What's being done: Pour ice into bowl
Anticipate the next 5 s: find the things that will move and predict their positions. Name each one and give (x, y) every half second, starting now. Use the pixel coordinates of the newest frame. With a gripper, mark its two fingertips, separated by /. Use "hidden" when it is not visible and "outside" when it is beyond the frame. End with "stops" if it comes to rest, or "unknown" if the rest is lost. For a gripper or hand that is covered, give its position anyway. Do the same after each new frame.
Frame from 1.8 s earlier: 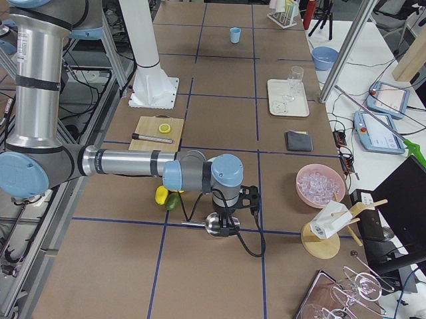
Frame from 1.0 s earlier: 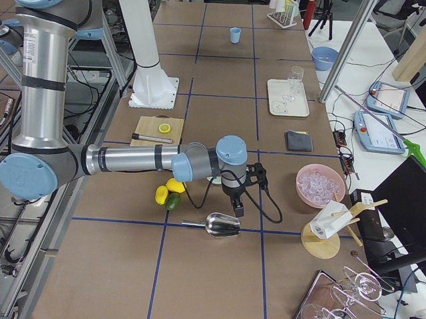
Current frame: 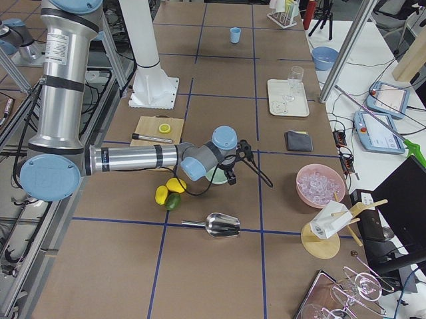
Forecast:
light green bowl: (218, 172) (218, 163) (218, 153) (218, 144) (225, 108) (231, 74) (230, 71) (230, 70) (230, 70) hidden hidden
robot's left gripper: outside/(235, 1) outside/(235, 1) outside/(235, 1) outside/(235, 1) outside/(235, 1) outside/(235, 1) outside/(235, 1) outside/(235, 1) outside/(237, 1) outside outside
robot's right gripper: (222, 165)/(230, 182) (220, 174)/(227, 190) (222, 177)/(224, 180) (227, 149)/(227, 149) (227, 106)/(228, 107) (231, 83)/(231, 84) (230, 80)/(230, 80) (231, 74)/(232, 79) (240, 72)/(241, 83) (249, 91)/(254, 103) (255, 128)/(265, 142)

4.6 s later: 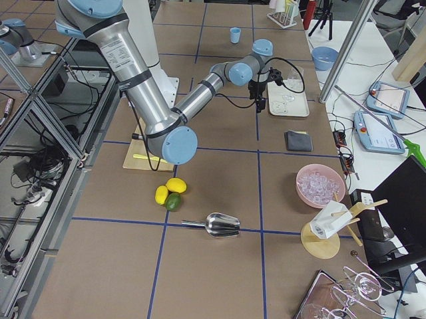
robot's left gripper: outside outside (242, 8)/(237, 12) (231, 13)/(227, 17) (227, 25)/(224, 30) (229, 29)/(227, 34) (233, 32)/(232, 38) (236, 35)/(235, 41) (238, 38)/(236, 44) stops
robot's right gripper: (252, 100)/(258, 113) (254, 138)/(264, 153) (247, 156)/(258, 173) (243, 160)/(254, 177) (240, 162)/(251, 180) (233, 176)/(240, 196) (229, 181)/(236, 202) stops

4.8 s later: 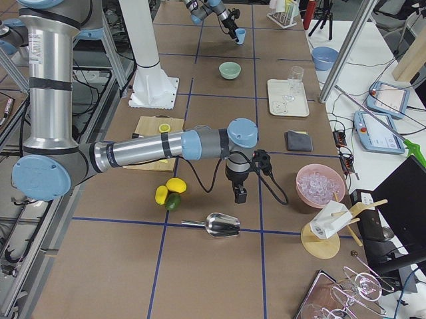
light blue cup: (240, 37) (240, 37) (240, 37) (245, 37) (250, 36) (255, 35) (258, 37) (250, 44) (245, 49) (242, 52) (242, 53)
robot's left gripper: (239, 39)/(237, 44) (239, 39)/(237, 44) (239, 39)/(238, 44) (241, 39)/(240, 43) (248, 32)/(244, 38) (257, 35)/(251, 42) (263, 36)/(257, 44) (253, 43)/(248, 53) (245, 49)/(241, 58) stops
robot's right gripper: (231, 180)/(238, 201) (232, 180)/(238, 200) (232, 180)/(238, 200) (232, 180)/(238, 200) (231, 180)/(238, 201) (230, 182)/(236, 203) (227, 185)/(233, 206) (224, 189)/(229, 211) (222, 191)/(226, 213) stops

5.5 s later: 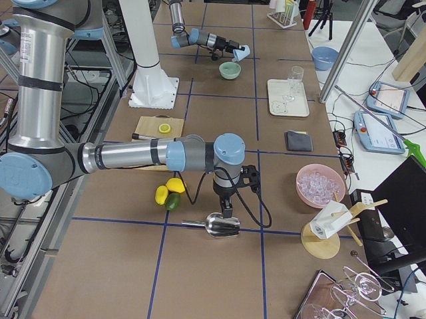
light blue cup: (242, 53) (242, 52) (242, 50) (241, 46) (240, 44) (239, 44) (239, 48) (240, 42) (242, 37) (241, 34) (239, 34)
robot's left gripper: (244, 51)/(242, 54) (244, 50)/(242, 53) (244, 50)/(242, 52) (244, 46)/(242, 50) (243, 39)/(241, 48) (242, 42)/(238, 52) (242, 49)/(237, 56) (246, 50)/(242, 56) (246, 40)/(243, 45) (239, 35)/(237, 39) (238, 34)/(237, 38)

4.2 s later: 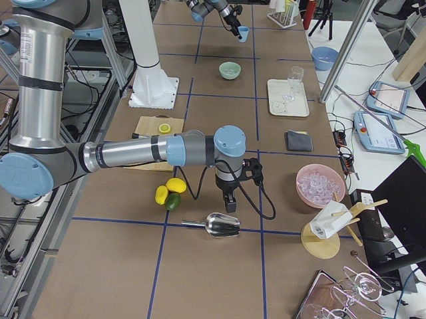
robot's left gripper: (241, 36)/(240, 41) (238, 34)/(237, 38) (237, 34)/(236, 38) (237, 32)/(236, 38) (243, 24)/(240, 30) (255, 1)/(251, 10) outside outside stops
robot's right gripper: (224, 187)/(229, 209) (224, 187)/(229, 209) (224, 187)/(229, 209) (224, 186)/(229, 208) (225, 186)/(229, 208) (225, 185)/(230, 207) (229, 180)/(234, 201) (235, 169)/(241, 190) (237, 136)/(246, 154) (235, 93)/(242, 108) (232, 70)/(235, 82)

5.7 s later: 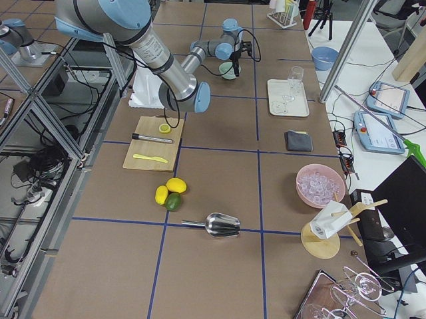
light green bowl: (230, 70) (230, 70) (230, 70) (234, 65) (236, 82) (236, 109) (234, 135) (226, 158) (222, 173) stops
robot's right gripper: (236, 66)/(237, 77) (232, 71)/(233, 81) (231, 76)/(231, 78) (234, 73)/(234, 73) (243, 79)/(243, 80) (247, 106)/(247, 107) (238, 148)/(239, 148) (229, 174)/(229, 175) (231, 183)/(231, 184) (231, 177)/(233, 183) (237, 177)/(240, 188)

